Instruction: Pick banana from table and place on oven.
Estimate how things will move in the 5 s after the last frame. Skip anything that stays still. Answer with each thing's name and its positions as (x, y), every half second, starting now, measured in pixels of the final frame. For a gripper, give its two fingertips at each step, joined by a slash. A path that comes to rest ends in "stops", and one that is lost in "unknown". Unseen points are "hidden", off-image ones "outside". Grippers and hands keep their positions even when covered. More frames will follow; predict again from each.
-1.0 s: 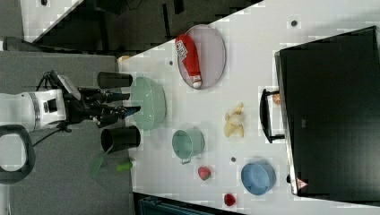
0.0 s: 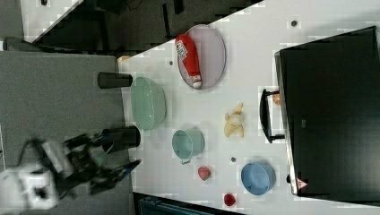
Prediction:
peeled banana plush toy: (235, 122) (235, 122) (235, 122) (233, 121) (231, 121) (219, 120) (198, 118) (161, 111) (131, 102) (198, 105) (246, 108)
black robot gripper: (141, 161)/(114, 138) (177, 148)/(156, 127) (213, 135)/(197, 116) (225, 132)/(210, 116) (235, 133)/(221, 121) (229, 133)/(215, 123) (208, 132)/(195, 122) (174, 126)/(159, 117) (148, 120)/(130, 111) (210, 125)/(193, 112) (254, 130)/(238, 116)

